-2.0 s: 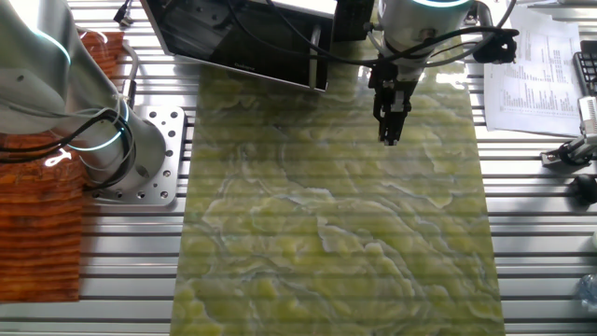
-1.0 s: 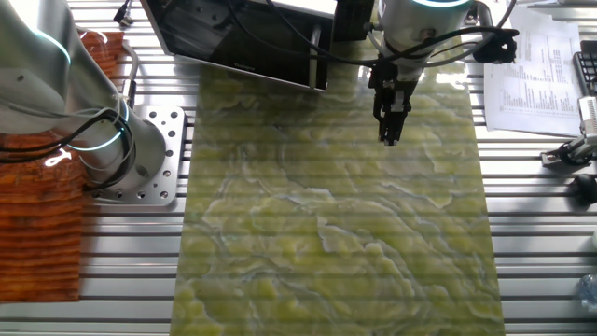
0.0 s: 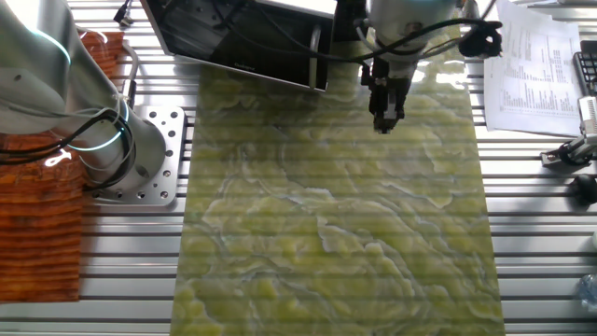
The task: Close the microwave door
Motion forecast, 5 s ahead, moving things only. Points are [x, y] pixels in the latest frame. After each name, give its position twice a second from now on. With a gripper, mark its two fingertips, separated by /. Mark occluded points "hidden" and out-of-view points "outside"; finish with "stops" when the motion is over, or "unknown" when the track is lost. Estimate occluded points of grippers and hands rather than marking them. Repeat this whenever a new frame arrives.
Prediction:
gripper: [378, 109]/[379, 130] [367, 121]/[367, 121] [369, 121]/[369, 121] [369, 121]/[369, 121] [368, 120]/[368, 121] [368, 120]/[368, 120] [361, 114]/[361, 114] [359, 115]/[359, 115] [345, 119]/[345, 119] [346, 119]/[346, 119] [342, 112]/[342, 112]

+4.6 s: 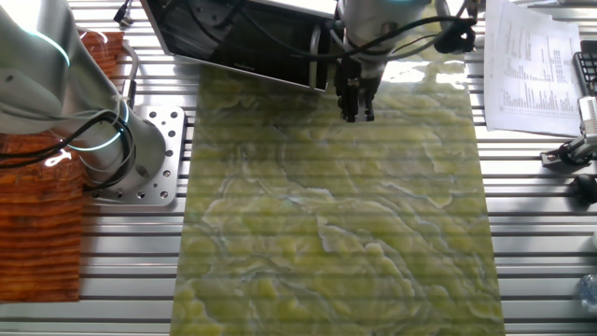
gripper: [345, 118]/[345, 118] [339, 107]/[339, 107] [322, 94]/[322, 94] [318, 93]/[318, 93] [319, 93]/[319, 93] [316, 91]/[316, 91] [313, 76]/[313, 76] [315, 62]/[315, 62] [312, 51]/[312, 51] [309, 47]/[309, 47] [305, 42]/[305, 42]

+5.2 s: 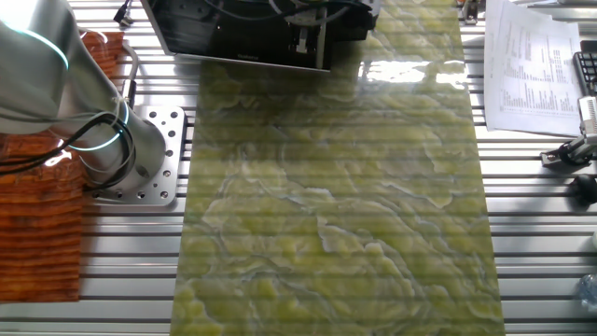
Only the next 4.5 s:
black microwave door: [243, 21] [243, 19] [243, 18] [243, 16] [243, 10] stops
gripper: [303, 40]/[303, 40] [304, 41]/[304, 41] [303, 41]/[303, 41] [311, 41]/[311, 41] [323, 24]/[323, 24] [316, 13]/[316, 13] [313, 6]/[313, 6] [314, 14]/[314, 14] [319, 36]/[319, 36] [321, 65]/[321, 65]

